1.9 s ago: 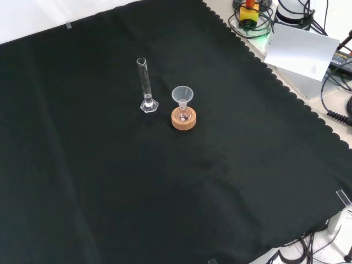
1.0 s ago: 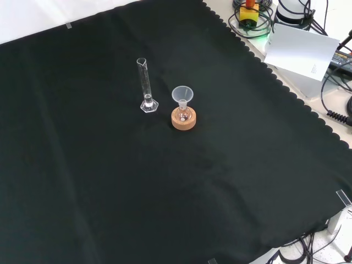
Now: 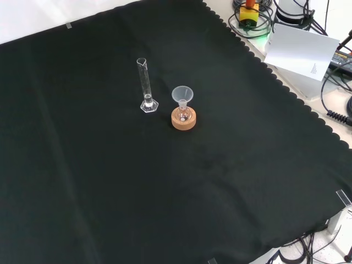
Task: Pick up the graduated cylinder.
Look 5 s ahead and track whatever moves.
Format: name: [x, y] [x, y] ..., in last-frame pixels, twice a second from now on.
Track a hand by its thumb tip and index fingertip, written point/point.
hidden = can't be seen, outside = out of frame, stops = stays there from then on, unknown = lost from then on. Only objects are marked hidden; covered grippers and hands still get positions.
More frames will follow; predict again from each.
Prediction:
white five-fingered robot hand: outside outside outside [162, 42]/[125, 33] [157, 30]/[118, 18] [159, 45]/[122, 37] [164, 62]/[129, 58] [163, 67]/[129, 63] [163, 77]/[129, 75] [160, 84]/[127, 82] [156, 83]/[125, 81]

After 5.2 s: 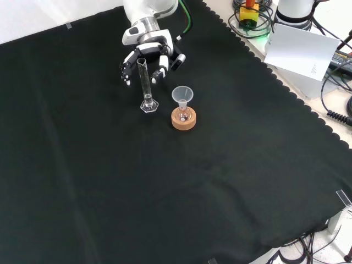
glass graduated cylinder: [146, 86] [146, 86] [146, 86] [146, 86] [146, 86] [146, 86] [146, 86] [145, 86] [146, 82] [147, 79] [147, 74]
white five-fingered robot hand: [154, 81]/[125, 79] [155, 82]/[126, 80] [155, 82]/[128, 81] [155, 84]/[129, 83] [155, 85]/[130, 85] [154, 88]/[131, 87] [153, 89]/[132, 89] [151, 89]/[135, 91] [148, 86]/[136, 89] [151, 85]/[138, 88] [153, 82]/[139, 84]

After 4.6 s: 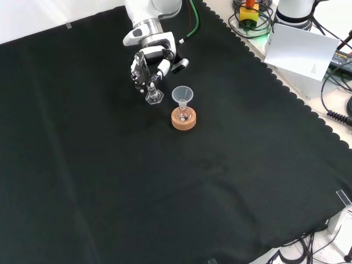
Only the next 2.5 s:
glass graduated cylinder: [147, 79] [147, 73] [148, 69] [149, 66] [150, 62] [152, 56]
white five-fingered robot hand: [152, 85]/[138, 88] [153, 81]/[139, 83] [154, 79]/[140, 80] [154, 76]/[141, 77] [156, 71]/[142, 72] [159, 65]/[145, 67]

